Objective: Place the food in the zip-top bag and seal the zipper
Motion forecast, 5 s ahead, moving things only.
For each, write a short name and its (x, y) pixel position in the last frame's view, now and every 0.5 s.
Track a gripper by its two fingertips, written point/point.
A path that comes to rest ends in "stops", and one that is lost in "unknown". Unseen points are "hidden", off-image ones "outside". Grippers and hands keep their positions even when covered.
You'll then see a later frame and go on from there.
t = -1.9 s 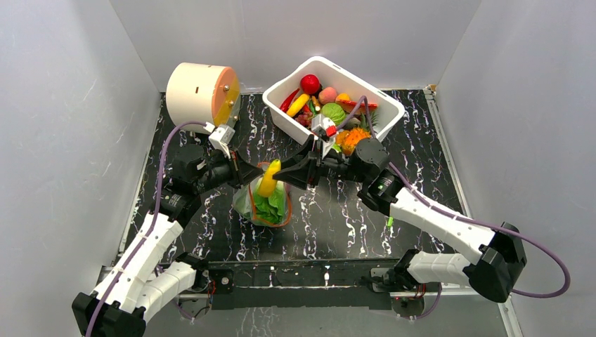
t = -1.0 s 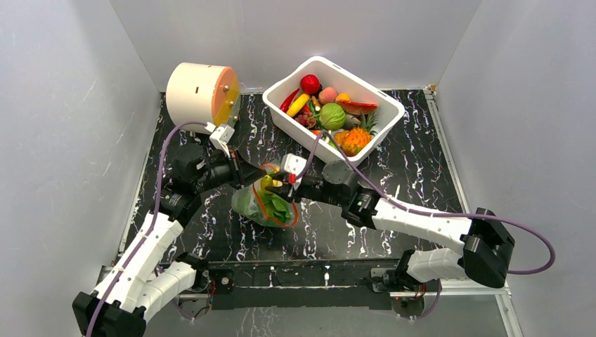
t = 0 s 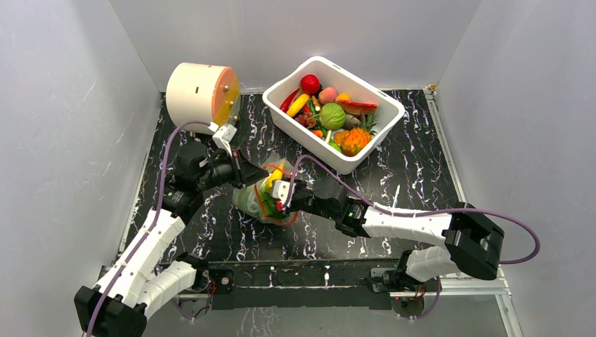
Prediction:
clear zip-top bag with orange zipper: (265, 193) (269, 199) (269, 201) (271, 202) (272, 210) (274, 215) (268, 209) (266, 207) (274, 202) (279, 200) (279, 202)
yellow banana: (274, 180) (278, 186) (279, 187) (286, 189) (288, 198) (288, 206) (278, 202) (280, 197) (291, 195) (297, 195) (299, 200)
green leafy lettuce: (269, 201) (273, 205) (273, 207) (274, 209) (272, 216) (274, 222) (257, 213) (254, 209) (260, 199) (264, 194) (265, 197)
green cucumber: (247, 201) (251, 207) (251, 207) (252, 208) (253, 212) (257, 216) (265, 220) (268, 221) (270, 216) stops
robot's left gripper: (268, 173)/(268, 173) (269, 172)/(269, 172) (270, 172)/(270, 172) (271, 178)/(271, 178) (273, 186)/(273, 186) (275, 189)/(275, 189) (268, 175)/(271, 181) (264, 182)/(266, 191) (251, 180)/(257, 189) (242, 180)/(249, 189) (245, 177)/(252, 186)
robot's right gripper: (268, 194)/(270, 184) (275, 197)/(278, 184) (270, 196)/(275, 184) (288, 195)/(295, 175) (308, 214)/(309, 192) (298, 210)/(297, 195) (287, 198)/(287, 197) (286, 197)/(286, 196) (294, 189)/(294, 188) (296, 190)/(297, 189) (298, 199)/(298, 198)

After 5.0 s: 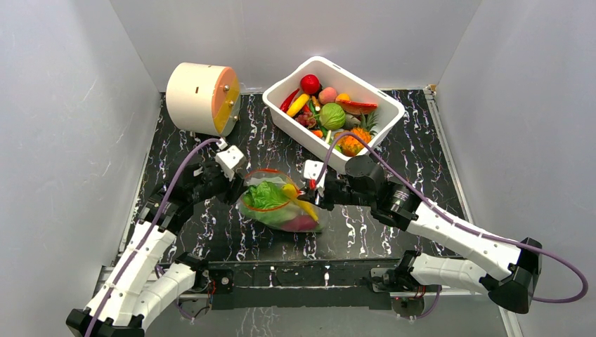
clear zip-top bag with orange zipper: (279, 202) (280, 203) (268, 187) (274, 198) (272, 200) stops
yellow banana: (299, 200) (299, 200) (287, 177) (296, 192) (295, 196) (293, 203) stops
purple sweet potato: (300, 222) (300, 221) (287, 191) (297, 214) (295, 216) stops
green cucumber: (274, 216) (274, 217) (259, 201) (269, 218) stops
robot's left gripper: (240, 176)/(248, 186) (252, 186)/(252, 186) (245, 174)/(245, 174) (247, 183)/(247, 183) (245, 179)/(245, 179) (245, 182)/(245, 182) (244, 180)/(244, 180) stops
robot's right gripper: (297, 197)/(297, 195) (298, 198)/(298, 196) (308, 178)/(308, 177) (302, 178)/(308, 166) (298, 148)/(316, 130) (303, 110)/(317, 105) (298, 99)/(306, 98) (296, 91)/(304, 93) (295, 87)/(301, 89) (295, 87)/(297, 88) (292, 86)/(292, 87)

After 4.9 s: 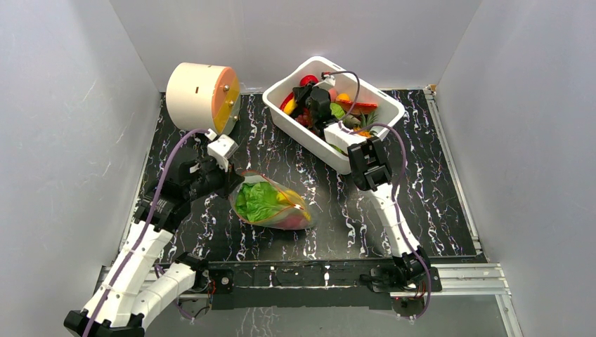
clear zip-top bag with orange zipper: (270, 201) (268, 202) (262, 196) (262, 192) (266, 193) (269, 194) (271, 194) (274, 195) (278, 196) stops
yellow banana: (293, 202) (292, 202) (284, 196) (283, 193) (287, 193) (291, 194) (293, 196) (295, 197) (298, 196) stops
red chili pepper: (288, 99) (286, 94) (304, 92) (304, 123) (283, 158) (268, 176) (273, 187) (283, 195) (297, 199) (308, 203) (305, 207)
green leafy lettuce: (258, 201) (255, 201) (250, 195) (251, 191) (255, 191) (258, 193) (261, 195) (264, 195) (269, 195) stops
purple sweet potato: (294, 220) (291, 220) (283, 214) (282, 211) (285, 212) (288, 212) (290, 213) (294, 213) (298, 213) stops
robot's left gripper: (245, 177)/(245, 177) (245, 174)/(245, 174) (244, 172)/(244, 172) (240, 165)/(240, 165) (246, 165)/(246, 165) (251, 165)/(251, 165) (254, 166)/(254, 166) (255, 167)/(255, 167) (255, 169)/(255, 169) (258, 172)/(258, 172) (261, 175)/(261, 175)
robot's right gripper: (294, 87)/(294, 87) (294, 84)/(295, 84) (300, 64)/(300, 64) (315, 63)/(315, 63) (289, 117)/(289, 116) (260, 151)/(260, 150) (251, 167)/(251, 166) (256, 182)/(255, 182) (265, 186)/(265, 185) (278, 191)/(278, 191) (285, 190)/(285, 189)

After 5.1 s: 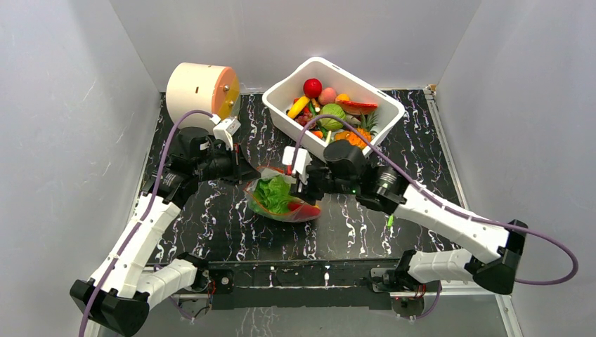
clear zip-top bag with orange zipper: (282, 195) (283, 196) (283, 196) (280, 199) (277, 202) (274, 209) (273, 209) (272, 209) (273, 213) stops
red chili pepper: (304, 209) (301, 212) (298, 215) (296, 214) (294, 213) (291, 216) (290, 215) (290, 215) (292, 217) (293, 222) (295, 222)
green leafy lettuce: (273, 195) (274, 196) (275, 198) (272, 199) (269, 203) (268, 212) (265, 211) (262, 211) (261, 215) stops
green cucumber: (271, 209) hidden hidden hidden hidden hidden hidden hidden (278, 220) stops
robot's left gripper: (260, 174)/(260, 174) (260, 174)/(260, 174) (259, 175)/(259, 175) (257, 178)/(257, 178) (249, 168)/(259, 172) (264, 157)/(270, 169) (289, 178)/(291, 198) (302, 194)/(303, 204) (299, 201)/(299, 201) (298, 206)/(298, 206) (300, 200)/(300, 210)
robot's right gripper: (288, 193)/(290, 180) (314, 206)/(320, 183) (315, 209)/(320, 192) (312, 201)/(312, 200) (308, 201)/(308, 200) (303, 202)/(303, 201) (299, 200)/(300, 199) (299, 196)/(299, 195) (301, 199)/(304, 190) (301, 210)/(304, 198) (300, 204)/(300, 204)

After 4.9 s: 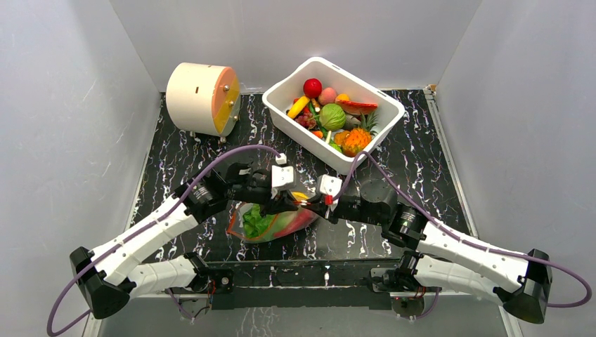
clear zip-top bag with orange zipper: (274, 217) (273, 215) (275, 213) (277, 214) (278, 215) (278, 215) (279, 215) (281, 215) stops
green leafy lettuce: (260, 220) (259, 217) (262, 217) (264, 218) (264, 219) (265, 219) (266, 218) (267, 219) (268, 219) (269, 219) (273, 219)
purple sweet potato: (302, 218) (303, 219) (304, 220) (307, 221) (308, 223) (309, 224) (311, 226) (312, 227) (312, 227) (313, 226) (315, 223)

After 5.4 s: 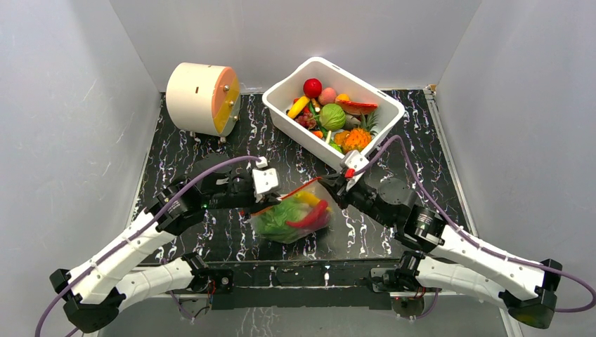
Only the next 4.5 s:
clear zip-top bag with orange zipper: (292, 212) (297, 206) (301, 202) (303, 206) (311, 213) (309, 209) (298, 200) (282, 197) (270, 197) (267, 197)
yellow banana: (310, 199) (316, 193) (320, 190) (322, 194) (329, 200) (322, 195) (300, 184) (282, 181) (266, 182) (263, 182)
red chili pepper: (310, 217) (314, 209) (320, 204) (321, 208) (329, 216) (325, 210) (309, 196) (290, 191) (274, 186) (271, 184)
green leafy lettuce: (279, 219) (284, 212) (289, 208) (291, 210) (298, 219) (297, 214) (286, 207) (270, 203) (254, 202) (250, 202)
purple sweet potato: (319, 220) (320, 212) (325, 208) (326, 212) (333, 223) (331, 219) (321, 206) (307, 202) (287, 195) (282, 193)
green cucumber: (292, 230) (294, 225) (298, 222) (299, 225) (307, 233) (307, 232) (306, 226) (295, 223) (283, 217) (280, 215)
robot's left gripper: (280, 200)/(280, 201) (273, 202)/(273, 203) (263, 208)/(263, 209) (260, 208)/(260, 209) (264, 217)/(264, 218) (266, 212)/(267, 213) (251, 200)/(252, 200) (230, 196)/(231, 196) (216, 187)/(239, 187) (220, 178)/(249, 178)
robot's right gripper: (319, 178)/(319, 178) (329, 172)/(329, 172) (342, 167)/(342, 167) (346, 171)/(346, 171) (354, 179)/(354, 179) (339, 170)/(339, 170) (314, 152)/(319, 148) (312, 160)/(330, 146) (315, 174)/(338, 160) (321, 167)/(347, 161)

